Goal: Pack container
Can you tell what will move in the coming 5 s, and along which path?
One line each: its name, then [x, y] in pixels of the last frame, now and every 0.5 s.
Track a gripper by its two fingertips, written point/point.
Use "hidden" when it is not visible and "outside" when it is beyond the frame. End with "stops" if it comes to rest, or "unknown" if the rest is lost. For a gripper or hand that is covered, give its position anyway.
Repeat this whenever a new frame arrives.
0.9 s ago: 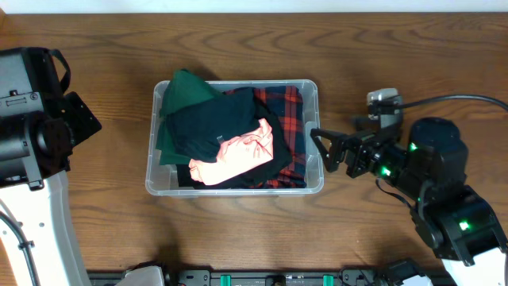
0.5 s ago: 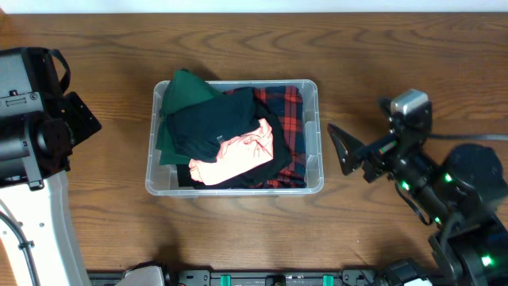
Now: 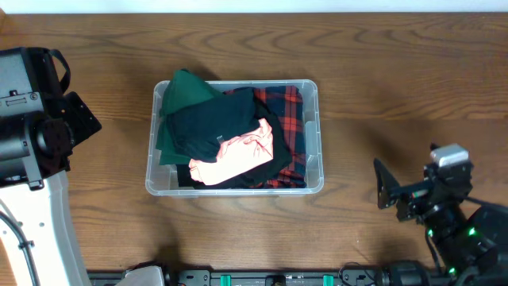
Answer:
robot's left gripper: [17, 148]/[71, 118] [17, 148]/[71, 118] [17, 148]/[71, 118] [17, 148]/[71, 118] [17, 148]/[71, 118] [14, 153]/[68, 121] [20, 185]/[75, 149] [95, 176]/[143, 163] [114, 174]/[159, 166] [120, 178]/[163, 170] [133, 179]/[172, 172]
robot's right gripper: [377, 160]/[428, 148] [364, 174]/[408, 165] [359, 166]/[401, 159] stops

